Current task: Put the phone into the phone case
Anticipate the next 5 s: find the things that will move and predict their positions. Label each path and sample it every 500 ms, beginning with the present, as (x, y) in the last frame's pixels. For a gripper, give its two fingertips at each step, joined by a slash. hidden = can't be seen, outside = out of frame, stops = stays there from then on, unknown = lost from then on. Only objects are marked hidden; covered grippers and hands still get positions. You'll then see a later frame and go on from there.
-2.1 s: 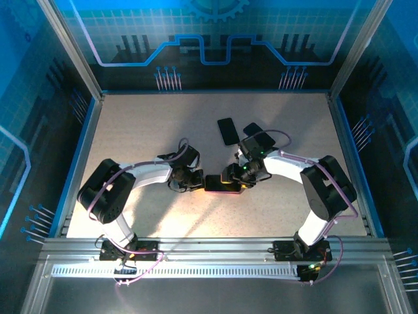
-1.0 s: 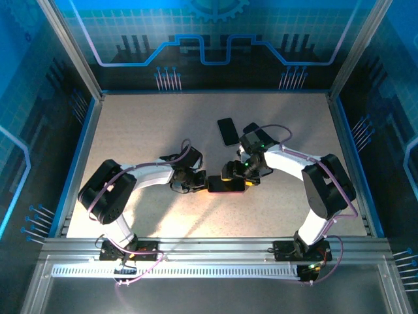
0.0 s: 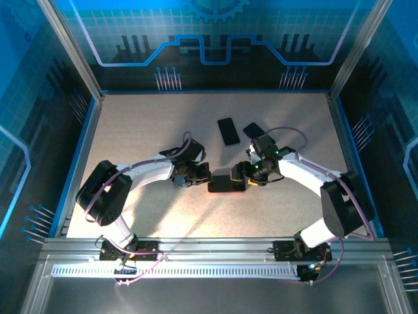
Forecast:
robot's left gripper: (209, 181)/(210, 181) (210, 180)/(211, 180) (206, 186)/(206, 186) (203, 189)/(204, 189) (204, 190)/(205, 190) (206, 192)/(206, 192) (206, 192)/(206, 192) (205, 192)/(206, 191) (203, 191)/(204, 191) (206, 188)/(206, 188) (206, 189)/(206, 189)
robot's right gripper: (234, 178)/(248, 182) (242, 184)/(249, 186) (244, 185)/(245, 186) (245, 188)/(246, 188) (245, 189)/(245, 189) (245, 189)/(245, 189) (244, 189)/(244, 189) (243, 186)/(244, 186) (244, 181)/(244, 181) (245, 184)/(246, 184) (246, 190)/(246, 190)

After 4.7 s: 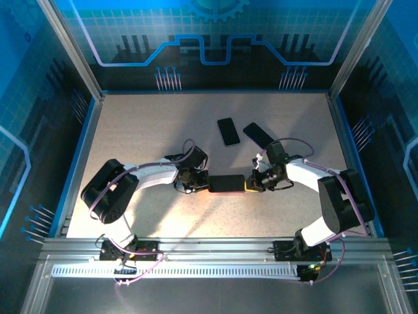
robot's left gripper: (206, 189)/(206, 189) (206, 189)/(206, 189) (204, 189)/(205, 189) (204, 189)/(204, 189) (204, 188)/(205, 188) (210, 177)/(210, 177) stops
robot's right gripper: (246, 188)/(246, 189) (246, 190)/(246, 191) (243, 191)/(244, 191) (243, 193)/(243, 193) (244, 193)/(245, 193) (245, 178)/(245, 178) (246, 178)/(247, 178) (245, 180)/(245, 180) (245, 178)/(245, 178) (244, 179)/(245, 179) (244, 181)/(244, 181)

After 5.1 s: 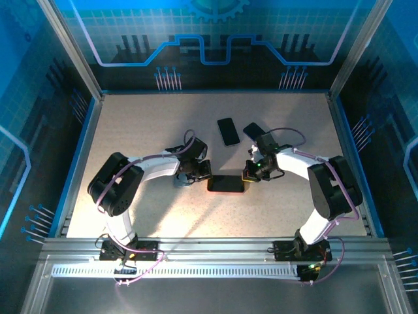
black phone: (226, 184) (226, 184) (222, 182) (220, 181) (220, 181) (220, 181) (220, 181) (220, 181) (219, 183) (218, 186) (216, 189)
red phone case: (226, 184) (226, 184) (222, 183) (220, 181) (220, 182) (220, 182) (220, 182) (220, 182) (219, 183) (218, 186) (216, 189)
robot's left gripper: (209, 178)/(209, 178) (209, 178)/(209, 178) (208, 177)/(208, 177) (207, 174)/(208, 174) (208, 174)/(208, 174) (207, 175)/(208, 175) (206, 176)/(206, 176) (206, 177)/(206, 176) (206, 177)/(206, 177) (206, 177)/(206, 177) (199, 181)/(200, 181)
robot's right gripper: (244, 181)/(244, 181) (244, 182)/(244, 182) (241, 182)/(242, 182) (238, 178)/(238, 179) (238, 160)/(239, 160) (237, 170)/(237, 170) (237, 174)/(238, 174) (237, 177)/(237, 177) (236, 178)/(237, 178) (236, 184)/(236, 184) (238, 188)/(238, 188)

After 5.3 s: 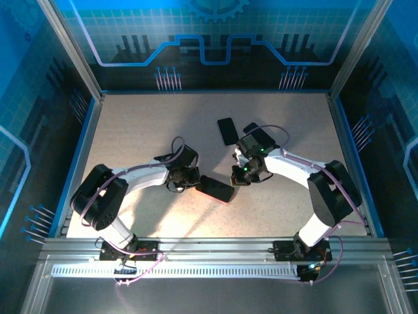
black phone: (216, 188) (215, 188) (215, 189) (216, 188) (218, 187) (220, 186) (221, 185) (222, 180) (219, 166) stops
red phone case: (216, 189) (215, 189) (215, 190) (216, 189) (218, 187) (220, 186) (221, 186) (222, 180) (219, 167) stops
robot's left gripper: (196, 184)/(196, 184) (196, 184)/(196, 184) (196, 184)/(197, 184) (198, 183)/(198, 183) (211, 173)/(211, 172) (200, 193)/(200, 193) (208, 191)/(208, 191) (210, 181)/(210, 181) (208, 171)/(208, 171) (206, 166)/(206, 166) (205, 165)/(205, 165)
robot's right gripper: (234, 185)/(235, 185) (234, 188)/(234, 188) (233, 193)/(234, 193) (233, 192)/(234, 192) (236, 194)/(236, 194) (237, 202)/(238, 202) (233, 206)/(234, 206) (227, 199)/(228, 199) (220, 172)/(221, 172) (225, 175)/(225, 175) (227, 186)/(227, 186)

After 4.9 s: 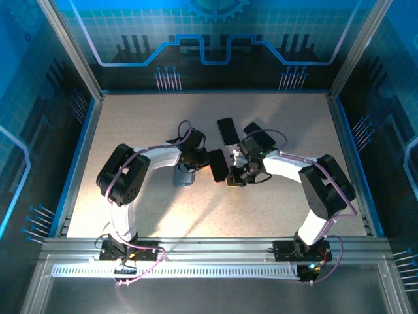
black phone: (219, 166) (218, 164) (215, 155) (214, 147) (213, 140) (212, 137) stops
red phone case: (219, 166) (218, 165) (215, 156) (214, 147) (213, 140) (212, 138) stops
robot's left gripper: (205, 165)/(205, 165) (206, 165)/(206, 165) (206, 163)/(206, 163) (206, 156)/(206, 156) (196, 144)/(196, 144) (189, 144)/(189, 144) (182, 148)/(182, 148) (180, 166)/(181, 165) stops
robot's right gripper: (228, 185)/(229, 185) (223, 184)/(223, 184) (218, 174)/(218, 174) (215, 164)/(215, 165) (213, 158)/(213, 158) (212, 154)/(212, 154) (244, 126)/(250, 128) (258, 129)/(270, 132) (257, 132)/(271, 135) (253, 140)/(267, 144) (246, 135)/(265, 133)

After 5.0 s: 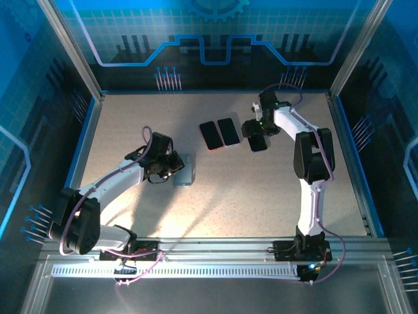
dark blue phone: (256, 137) (257, 137) (257, 137) (259, 144) (253, 156) (243, 166) (241, 169) (241, 169) (232, 166) (231, 154) (236, 154)
robot's left gripper: (180, 167)/(182, 166) (181, 170)/(183, 169) (181, 169)/(183, 168) (183, 168)/(185, 167) (192, 165)/(197, 162) (216, 158)/(224, 153) (227, 159)/(232, 156) (231, 157)/(232, 156) (221, 153)/(222, 152) (217, 146)/(217, 145) (218, 144)/(219, 144)
robot's right gripper: (246, 135)/(265, 133) (247, 138)/(265, 135) (248, 139)/(264, 135) (251, 141)/(263, 138) (249, 150)/(262, 146) (237, 167)/(249, 163) (234, 169)/(246, 165) (234, 169)/(246, 165) (239, 167)/(254, 170) (239, 164)/(248, 172) (242, 156)/(244, 159)

